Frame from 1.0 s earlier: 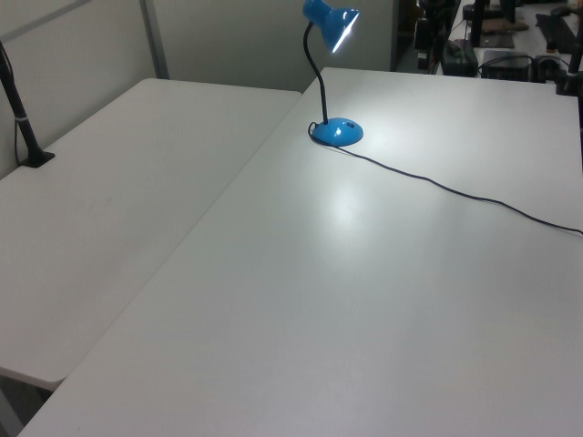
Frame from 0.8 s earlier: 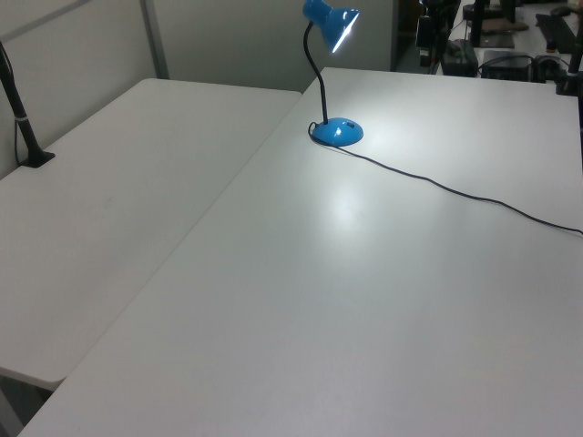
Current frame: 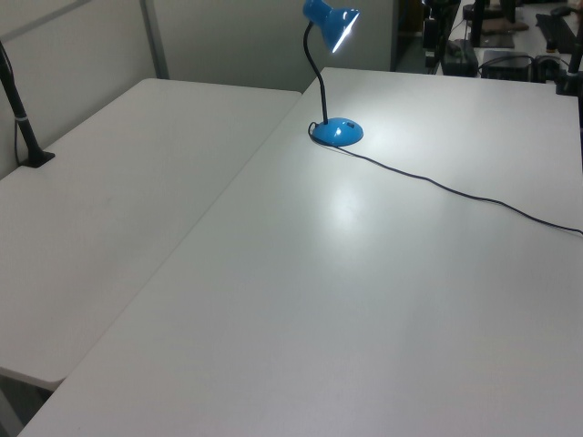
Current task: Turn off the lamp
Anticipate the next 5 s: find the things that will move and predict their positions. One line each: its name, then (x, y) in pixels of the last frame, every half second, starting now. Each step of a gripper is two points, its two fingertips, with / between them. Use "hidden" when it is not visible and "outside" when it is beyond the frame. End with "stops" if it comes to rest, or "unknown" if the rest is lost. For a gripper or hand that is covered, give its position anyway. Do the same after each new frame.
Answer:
gripper: (439, 55)/(431, 67) (438, 64)/(437, 66) (409, 79)/(409, 79) (377, 104)/(377, 104) (365, 117)/(365, 117) (357, 120)/(357, 120) (352, 123)/(352, 123) (353, 125)/(353, 125) (352, 123)/(352, 123) (382, 96)/(380, 97) (443, 59)/(433, 73)

